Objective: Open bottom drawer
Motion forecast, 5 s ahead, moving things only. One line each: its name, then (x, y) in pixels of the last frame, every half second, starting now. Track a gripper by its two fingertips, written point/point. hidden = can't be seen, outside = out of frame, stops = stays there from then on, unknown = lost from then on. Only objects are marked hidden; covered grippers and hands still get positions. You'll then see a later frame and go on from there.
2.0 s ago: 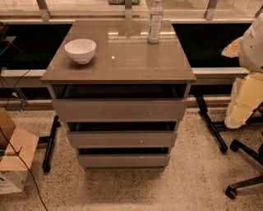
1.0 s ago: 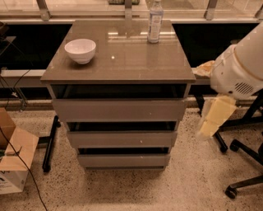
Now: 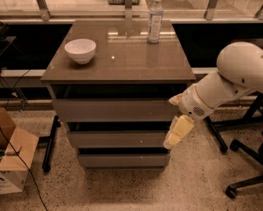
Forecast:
robot gripper with yellow fingers: (167, 147)/(169, 101) (161, 156)/(165, 111) (157, 163)/(162, 119) (156, 169)/(161, 127) (154, 175)/(159, 135) (149, 176)/(156, 139) (143, 178)/(153, 144) (141, 179)/(152, 148) (138, 180)/(150, 150) (137, 181)/(149, 154) (137, 178)/(147, 155)

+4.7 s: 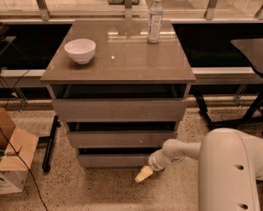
grey bottom drawer: (124, 157) (124, 157) (124, 158) (124, 158) (124, 159) (124, 163) (124, 164) (124, 164) (124, 164) (124, 165) (124, 170)
robot gripper with yellow fingers: (137, 181)/(149, 155) (138, 177)/(146, 155) (138, 173)/(145, 155) (139, 170)/(145, 156) (141, 167)/(145, 157) (142, 168)/(144, 162) (141, 170)/(143, 163) (138, 173)/(143, 161) (139, 178)/(146, 160) (142, 180)/(149, 163) (144, 186)/(150, 170)

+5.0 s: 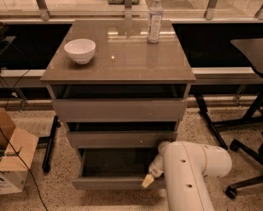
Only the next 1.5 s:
grey bottom drawer: (124, 170) (124, 173) (124, 175) (124, 177)
robot gripper with yellow fingers: (144, 186)/(150, 170) (141, 196)/(149, 174) (140, 201)/(149, 177) (140, 204)/(149, 180)

